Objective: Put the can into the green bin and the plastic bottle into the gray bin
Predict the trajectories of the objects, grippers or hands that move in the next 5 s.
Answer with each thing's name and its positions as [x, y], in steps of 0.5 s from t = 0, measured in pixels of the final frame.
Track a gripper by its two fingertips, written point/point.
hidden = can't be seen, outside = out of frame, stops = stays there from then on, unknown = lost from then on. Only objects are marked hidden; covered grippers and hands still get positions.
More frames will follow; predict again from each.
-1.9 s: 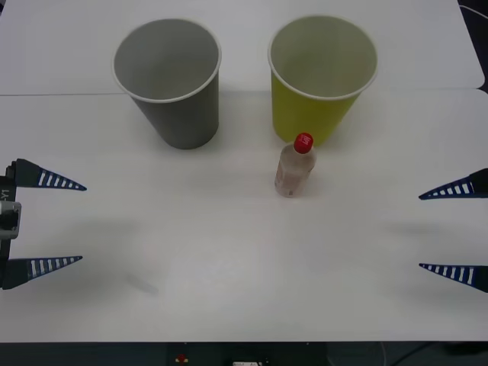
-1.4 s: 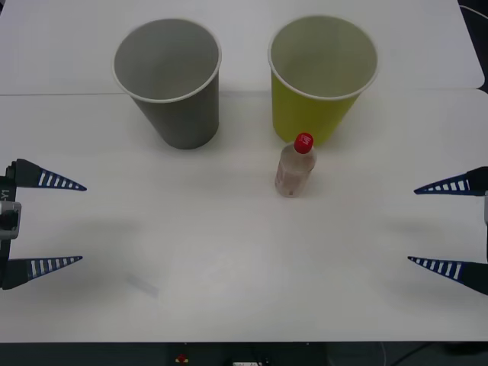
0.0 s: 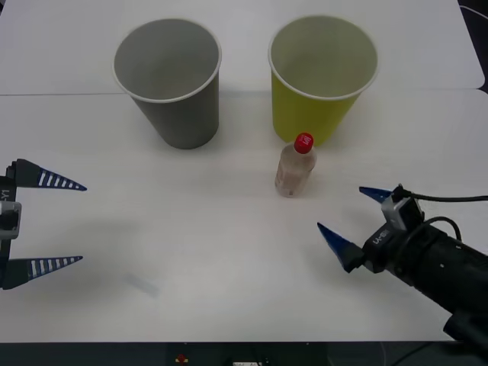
plastic bottle with red cap: [296, 167] [296, 167] [296, 167] [296, 167] [296, 167] [296, 165] [296, 163] [301, 157] [308, 151] [326, 136] [321, 104]
robot's right gripper: [319, 223]/[358, 191] [296, 209]/[336, 184] [283, 197]/[323, 175] [269, 182]/[309, 162] [264, 175]/[304, 155] [275, 168]/[292, 159] [281, 165]/[291, 160] [285, 166]/[294, 159] [293, 160]/[301, 151] [305, 151]/[312, 142] [302, 126]/[309, 118]

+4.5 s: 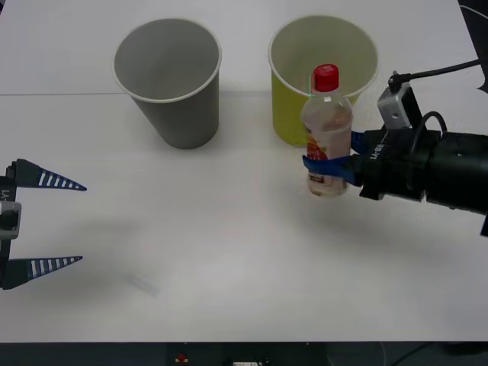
plastic bottle with red cap: [327, 135] [321, 101] [281, 57] [236, 21] [190, 7] [160, 11] [165, 62] [173, 81] [174, 87] [172, 90] [172, 90]
robot's right gripper: [306, 150]/[313, 141] [300, 123]/[308, 114] [265, 70]/[273, 61] [220, 26]/[229, 18] [175, 5]/outside [142, 6]/outside [127, 15]/outside [133, 11]/outside [194, 21]/outside [260, 71]/[284, 22] [322, 127]/[335, 69]

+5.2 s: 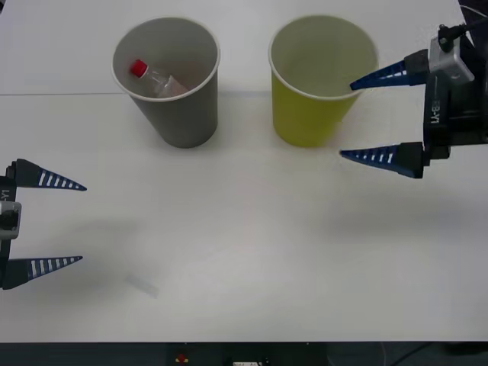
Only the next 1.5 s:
robot's right gripper: [344, 147]/[353, 87] [389, 196]/[390, 131] [414, 238]/[414, 170] [433, 265]/[432, 196]

